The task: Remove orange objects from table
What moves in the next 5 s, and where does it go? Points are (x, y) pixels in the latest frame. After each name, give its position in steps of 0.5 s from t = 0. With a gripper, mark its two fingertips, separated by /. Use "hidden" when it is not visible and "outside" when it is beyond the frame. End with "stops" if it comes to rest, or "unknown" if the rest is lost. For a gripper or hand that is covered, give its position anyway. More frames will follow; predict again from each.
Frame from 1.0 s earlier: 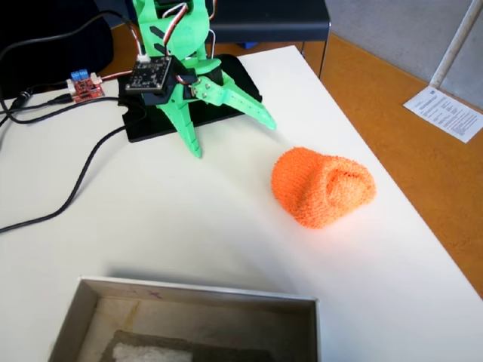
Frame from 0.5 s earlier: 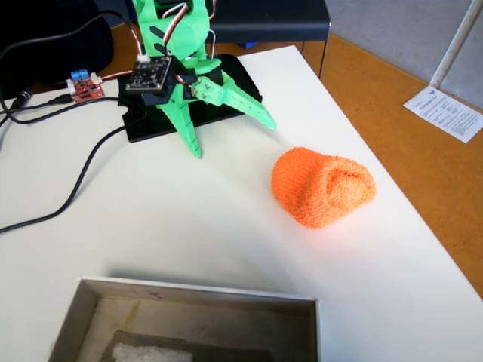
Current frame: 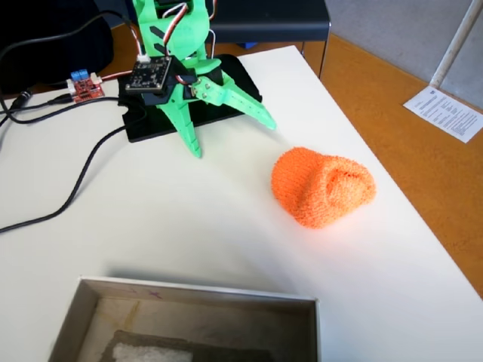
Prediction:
orange fuzzy sock: (321, 186) (321, 186) (321, 186) (321, 186) (321, 186) (321, 186) (321, 186) (321, 186) (316, 200) (320, 182) (245, 173)
green gripper: (199, 157)/(275, 128) (199, 157)/(275, 128) (199, 157)/(275, 128) (199, 157)/(275, 128) (197, 158)/(274, 127) (201, 157)/(285, 111) (260, 155)/(355, 77) (295, 208)/(370, 130) (293, 224)/(340, 175) (295, 188)/(335, 162) (209, 173)/(253, 148)

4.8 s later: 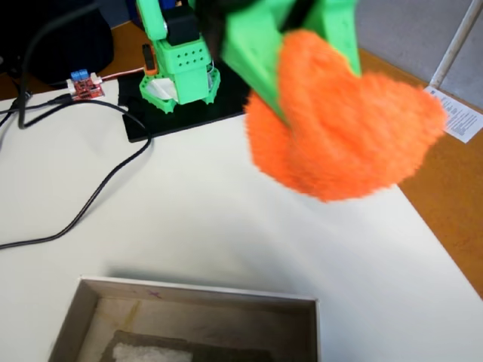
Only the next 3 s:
orange fuzzy sock: (338, 124) (105, 246) (45, 303) (91, 311) (133, 307) (175, 296) (217, 285)
green gripper: (293, 131)/(355, 94) (84, 237)/(101, 229) (16, 293)/(60, 299) (54, 302)/(124, 308) (91, 289)/(163, 294) (123, 267)/(201, 271) (155, 245)/(239, 247)

